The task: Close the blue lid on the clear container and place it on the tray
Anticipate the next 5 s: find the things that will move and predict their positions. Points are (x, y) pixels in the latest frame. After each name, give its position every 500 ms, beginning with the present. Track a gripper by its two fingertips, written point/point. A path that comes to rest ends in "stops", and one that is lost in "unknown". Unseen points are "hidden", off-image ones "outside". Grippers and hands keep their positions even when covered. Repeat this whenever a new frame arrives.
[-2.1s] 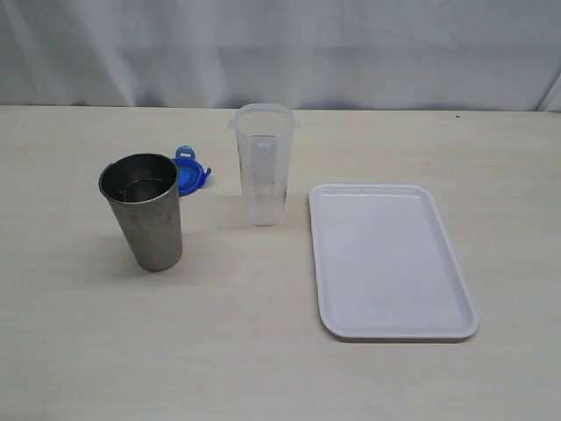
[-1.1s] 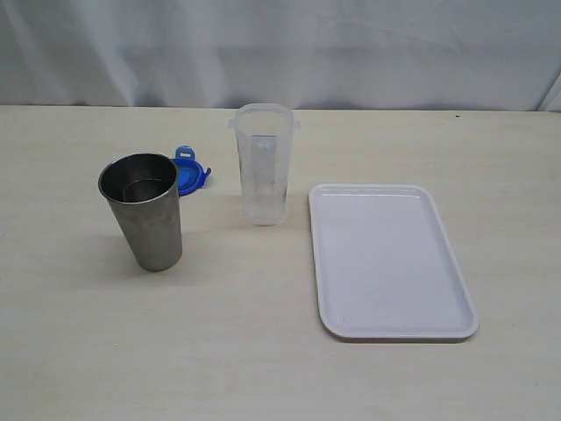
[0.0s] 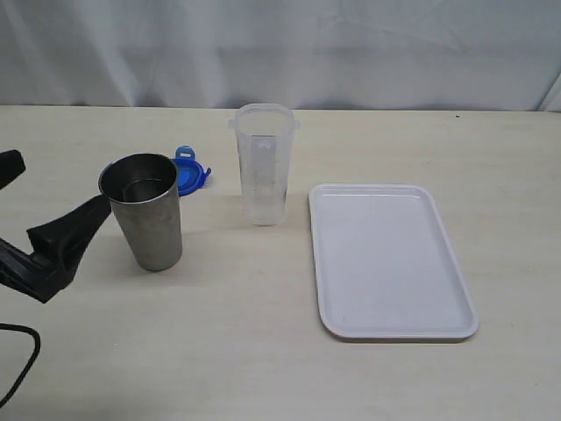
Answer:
stainless steel cup: (144, 211) (144, 211) (144, 211) (144, 211) (144, 211) (142, 210) (141, 209) (139, 189) (138, 153) (161, 96) (171, 52)
robot's left gripper: (20, 154)/(103, 198) (70, 199)/(138, 243) (103, 206)/(161, 245) (130, 179)/(182, 219) (136, 177)/(186, 216) (136, 177)/(186, 216) (139, 179)/(184, 214) (144, 180)/(182, 210) (140, 138)/(180, 164) (165, 69)/(207, 94) (164, 18)/(209, 41)

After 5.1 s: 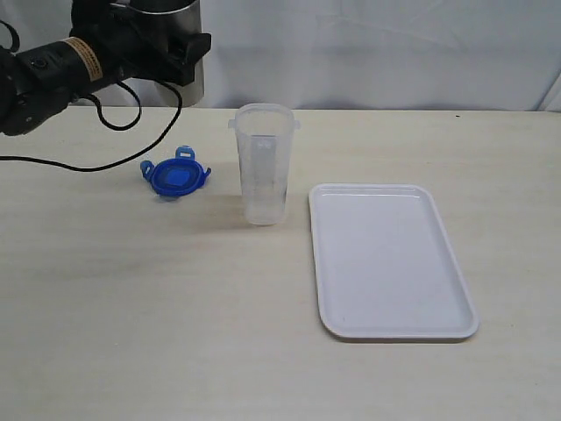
stainless steel cup: (172, 45) (196, 47) (194, 60) (198, 65) (201, 69) (202, 69) (206, 66) (221, 64) (220, 70) stops
robot's left gripper: (167, 15)/(213, 38) (190, 17)/(233, 51) (191, 34)/(231, 71) (200, 47)/(237, 85) (203, 42)/(237, 86) (204, 39)/(237, 86) (205, 41)/(242, 81) (224, 35)/(260, 80) (222, 39)/(251, 92) (225, 39)/(248, 95) (225, 38)/(247, 95)

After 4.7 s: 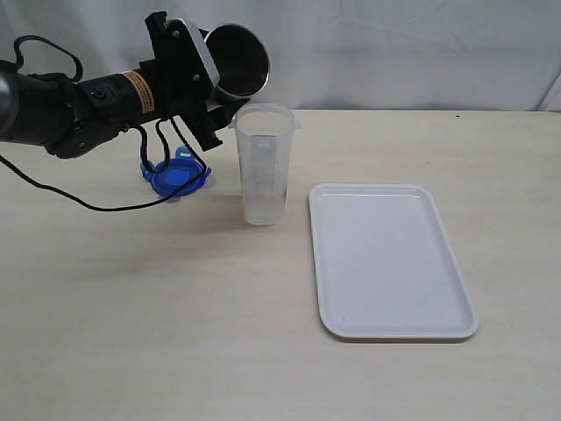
stainless steel cup: (219, 74) (219, 74) (219, 75) (219, 75) (219, 75) (219, 73) (166, 73) (78, 69) (83, 92) (80, 99) (78, 105)
robot's left gripper: (225, 39)/(248, 95) (226, 38)/(247, 95) (227, 37)/(246, 96) (228, 37)/(245, 96) (227, 37)/(246, 96) (224, 39)/(249, 94) (170, 48)/(217, 73) (53, 46)/(103, 47) (65, 84)/(110, 88) (64, 90)/(108, 95) (64, 92)/(109, 96)

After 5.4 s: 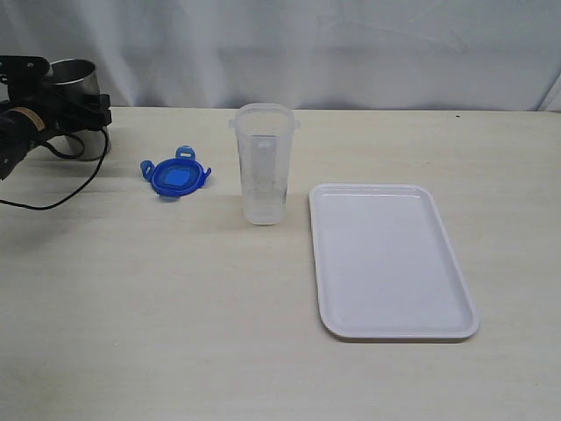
robot's left gripper: (64, 92)/(109, 97) (64, 93)/(109, 97) (53, 101)/(112, 107) (49, 102)/(109, 108) (38, 107)/(102, 114) (14, 104)/(85, 111) (66, 136)/(136, 136) (88, 150)/(159, 158) (131, 155)/(160, 160) (141, 154)/(169, 159) (140, 159)/(167, 163)

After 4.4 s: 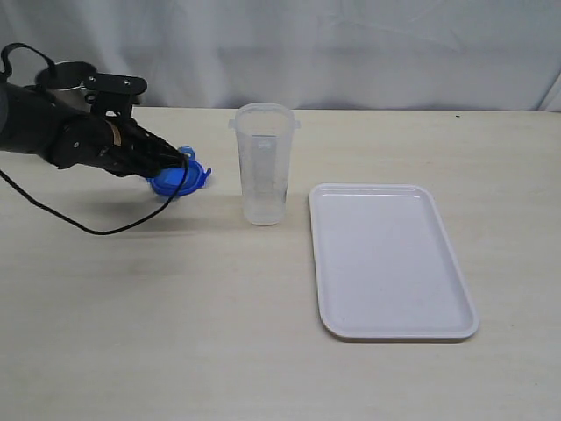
blue lid with tabs: (176, 175) (176, 175) (177, 175) (179, 175) (162, 192) (141, 223) (130, 242) (125, 251) (125, 251) (128, 250) (131, 247)
robot's left gripper: (141, 156)/(169, 160) (137, 164)/(164, 168) (142, 167)/(169, 170) (146, 169)/(172, 172) (145, 183)/(145, 183) (124, 208)/(124, 208) (102, 239)/(102, 239) (80, 213)/(117, 218) (65, 281)/(106, 275) (87, 265)/(106, 258) (89, 258)/(108, 250)

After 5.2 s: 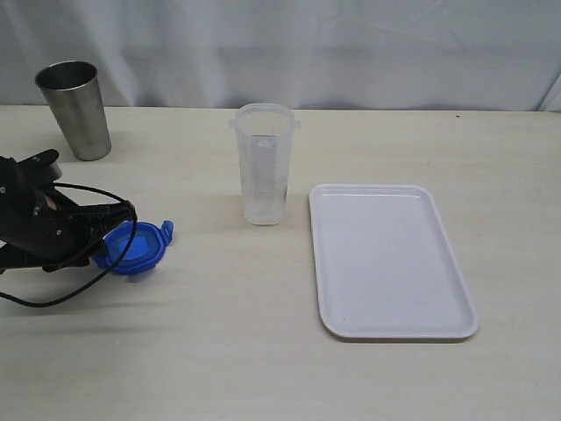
blue lid with tabs: (132, 246) (135, 246) (136, 245) (134, 248) (133, 251) (128, 234) (116, 188) (133, 109) (166, 45) (193, 36) (236, 49)
robot's left gripper: (90, 254)/(109, 247) (93, 259)/(111, 252) (94, 256)/(112, 248) (100, 254)/(106, 252) (101, 253)/(104, 252) (96, 226)/(99, 225) (89, 171)/(92, 171) (121, 104)/(123, 105) (125, 28)/(128, 30) (172, 26)/(174, 28) (217, 17)/(219, 19)

